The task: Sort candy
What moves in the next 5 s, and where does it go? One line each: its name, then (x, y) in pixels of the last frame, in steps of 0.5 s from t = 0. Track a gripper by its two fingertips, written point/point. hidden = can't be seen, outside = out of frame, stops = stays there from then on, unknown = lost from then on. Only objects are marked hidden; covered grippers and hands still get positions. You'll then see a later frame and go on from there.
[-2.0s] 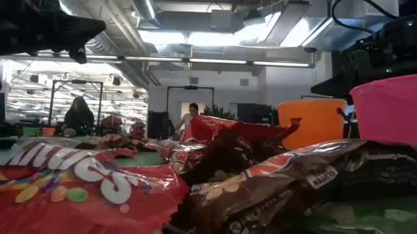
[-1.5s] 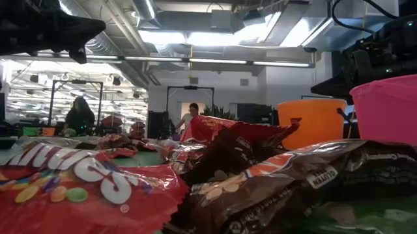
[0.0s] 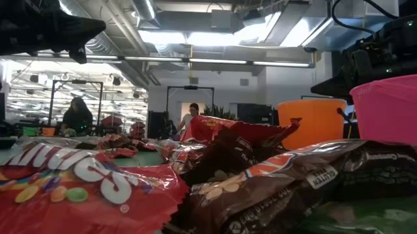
robot's right gripper: (310, 91)/(310, 91) (310, 91)/(310, 91) (310, 91)/(310, 91) (309, 91)/(309, 91) (329, 10)/(329, 10) outside outside outside outside outside outside

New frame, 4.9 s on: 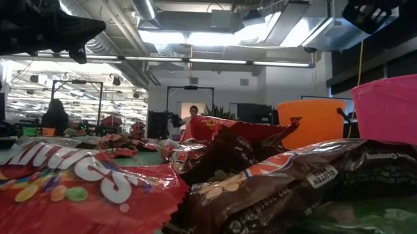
robot's right gripper: outside/(358, 0) outside outside outside outside outside outside outside outside outside outside

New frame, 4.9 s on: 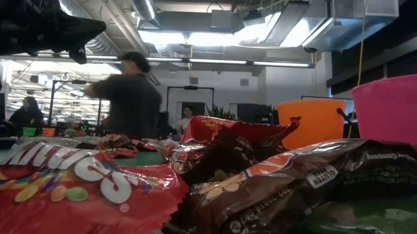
red Skittles packet: hidden hidden hidden hidden (369, 34) (324, 22) (279, 11) hidden (261, 19) (276, 51) (288, 70)
robot's right gripper: outside outside outside outside (348, 39)/(348, 39) (285, 6)/(285, 6) (273, 2)/(273, 2) outside (263, 24)/(263, 24) (281, 51)/(281, 51) (287, 66)/(287, 66)

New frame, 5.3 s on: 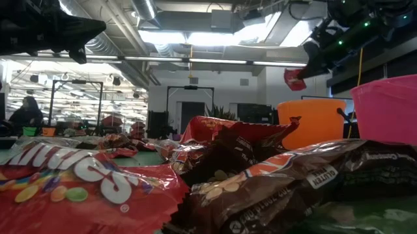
red Skittles packet: (295, 79) (305, 88) hidden hidden hidden hidden hidden hidden hidden hidden hidden
robot's left gripper: (104, 25)/(104, 25) (104, 25)/(104, 25) (104, 25)/(104, 25) (104, 25)/(104, 25) (104, 24)/(104, 24) (103, 13)/(103, 13) (104, 14)/(104, 14) (107, 22)/(107, 22) (108, 31)/(108, 31) (107, 23)/(107, 23) (107, 22)/(106, 21)
robot's right gripper: (298, 78)/(298, 78) (305, 84)/(308, 84) (300, 68)/(306, 72) (300, 8)/(301, 19) (276, 6)/(277, 19) outside outside outside outside outside outside

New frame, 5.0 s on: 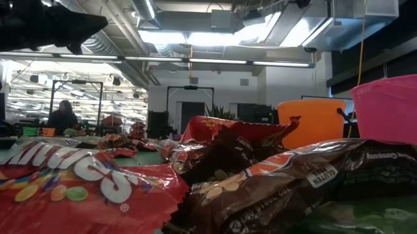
robot's left gripper: (107, 22)/(106, 21) (108, 27)/(106, 20) (111, 39)/(108, 33) (111, 40)/(108, 34) stops
robot's right gripper: outside outside outside outside/(270, 2) outside outside outside outside outside outside outside

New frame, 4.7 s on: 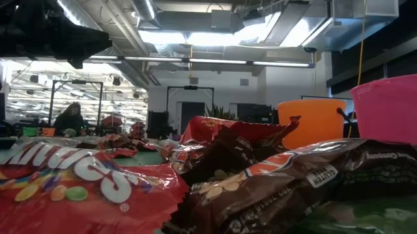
robot's left gripper: (111, 42)/(108, 36) (111, 43)/(109, 37) (111, 43)/(109, 37) (111, 42)/(109, 37) (110, 33)/(107, 27) (110, 33)/(107, 27) (110, 33)/(107, 27) (110, 34)/(107, 27) (110, 33)/(107, 27) (106, 24)/(101, 17) (97, 2)/outside

